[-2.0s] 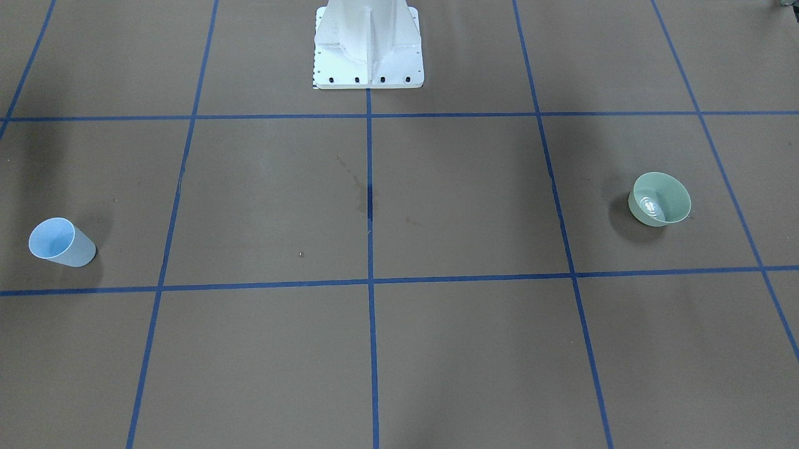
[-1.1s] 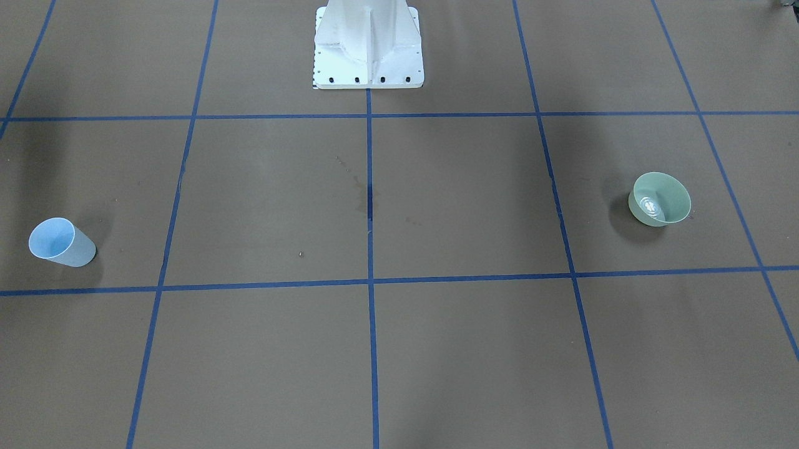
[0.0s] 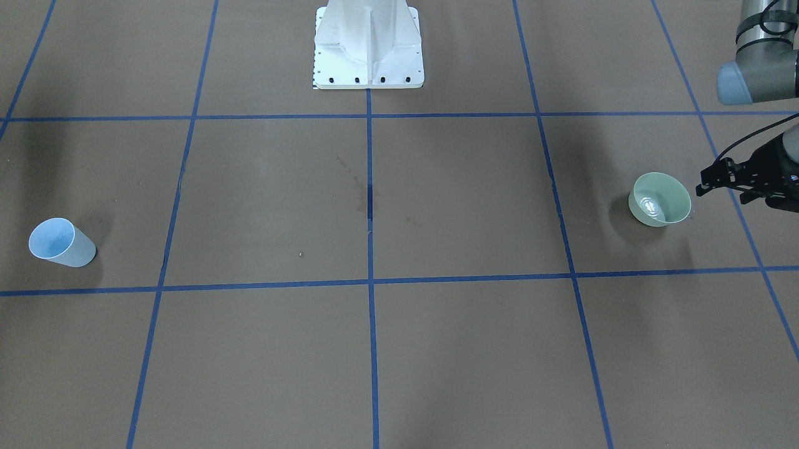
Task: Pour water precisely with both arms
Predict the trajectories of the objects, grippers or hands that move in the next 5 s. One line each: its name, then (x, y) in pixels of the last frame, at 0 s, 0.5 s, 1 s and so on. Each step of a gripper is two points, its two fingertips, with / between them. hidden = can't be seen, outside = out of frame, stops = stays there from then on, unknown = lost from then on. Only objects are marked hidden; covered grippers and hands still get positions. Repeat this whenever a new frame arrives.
pale green bowl: (659, 200) (654, 200) (649, 200) (622, 200) (538, 196) (452, 187) (367, 178) stops
robot's left gripper: (732, 204)/(692, 197) (710, 204)/(674, 198) (687, 204)/(676, 202) (663, 204)/(662, 204) (574, 199)/(573, 199) (432, 182)/(431, 182) (396, 177)/(395, 177) (392, 177)/(391, 177) (394, 178)/(393, 178) (396, 179)/(394, 179) (407, 180)/(386, 180)

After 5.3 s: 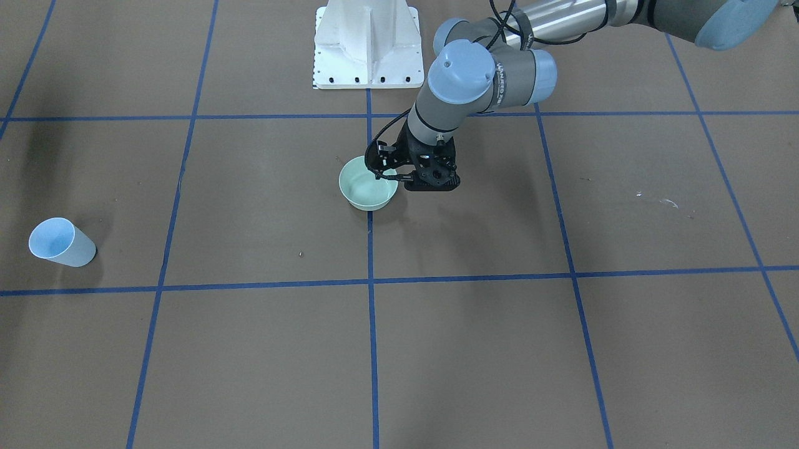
robot's right gripper: outside outside (44, 173)/outside (59, 188)/(13, 211) (69, 208)/(22, 231) (76, 218)/(30, 241) (80, 222)/(34, 247) (80, 225)/(34, 249) (80, 228)/(33, 251) stops

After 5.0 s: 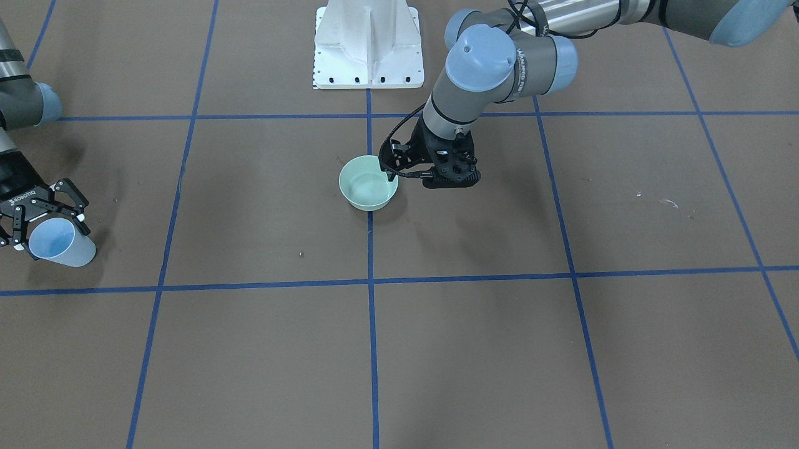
light blue cup: (61, 242) (61, 242) (72, 242) (102, 235) (179, 209) (256, 184) (287, 170) (309, 158) (331, 146) (338, 144) (342, 144)
robot's left gripper: (435, 175)/(392, 176) (437, 175)/(395, 176) (438, 175)/(395, 176) (444, 179)/(402, 180) (499, 194)/(455, 195) (552, 210)/(508, 209) (586, 218)/(541, 216) (592, 220)/(547, 218) stops
robot's right gripper: (78, 233)/(31, 256) (79, 234)/(32, 256) (78, 238)/(42, 256) (105, 238)/(70, 257) (153, 223)/(115, 244) (265, 184)/(233, 201) (332, 150)/(305, 166) (338, 135)/(314, 150) (341, 135)/(316, 149) (342, 134)/(318, 148) (350, 136)/(326, 150)

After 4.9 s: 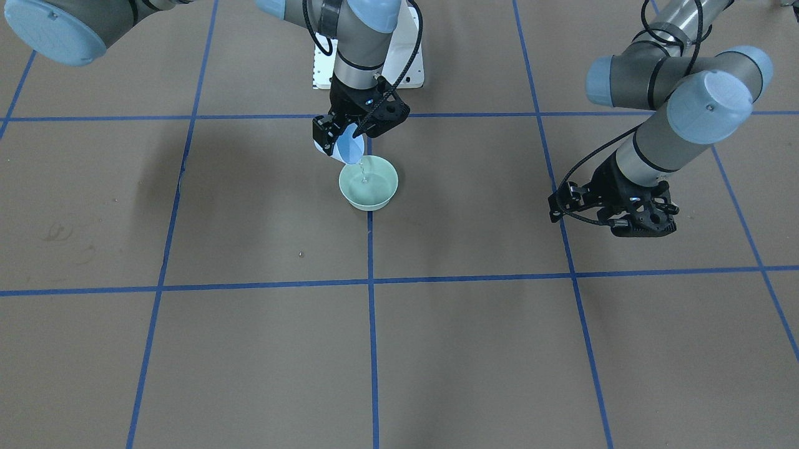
light blue cup: (342, 143) (340, 148) (338, 149) (336, 150) (339, 148) (343, 146) (334, 143) (323, 139) (287, 139) (212, 143) (145, 157)
robot's right gripper: (349, 136)/(326, 149) (349, 142)/(327, 156) (345, 143)/(324, 158) (344, 143)/(324, 158) (350, 139)/(331, 154) (352, 139)/(332, 154) (355, 140)/(334, 154) (344, 133)/(318, 147) (303, 129)/(269, 142) (240, 127)/(199, 138) (166, 162)/(123, 172)

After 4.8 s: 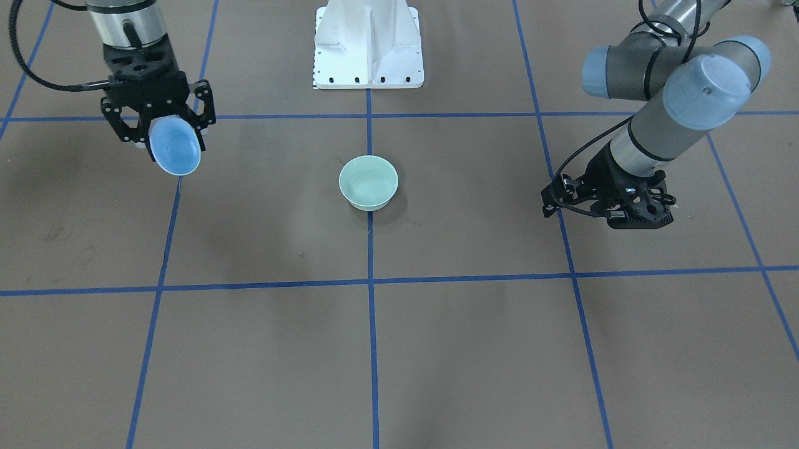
light blue cup: (174, 145) (115, 170) (62, 195) (55, 214) (49, 234) (45, 246) stops
robot's right gripper: (200, 144)/(158, 153) (132, 174)/(89, 184) (75, 194)/(35, 207) (50, 215)/(12, 230) (56, 237)/(17, 251) (57, 244)/(18, 258) (57, 245)/(18, 259) (57, 245)/(18, 259) (60, 240)/(9, 258) (59, 229)/(7, 249) (46, 211)/outside

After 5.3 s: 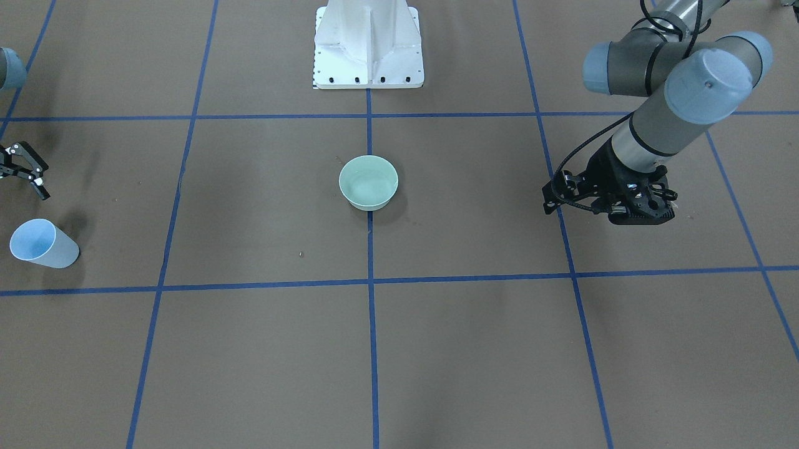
pale green bowl: (368, 183) (368, 183) (368, 183) (368, 183) (368, 183) (368, 183) (371, 184) (381, 185) (391, 187) (489, 187) (578, 187)
robot's left gripper: (592, 210)/(548, 209) (587, 210)/(543, 210) (533, 199)/(489, 200) (461, 177)/(419, 175) (425, 175)/(385, 173) (414, 178)/(384, 176) (408, 182)/(390, 181) (395, 182)/(394, 182) (410, 185)/(409, 185) (501, 192)/(500, 192) (617, 190)/(616, 190)
robot's right gripper: (35, 197)/outside outside outside outside outside outside outside outside outside outside outside

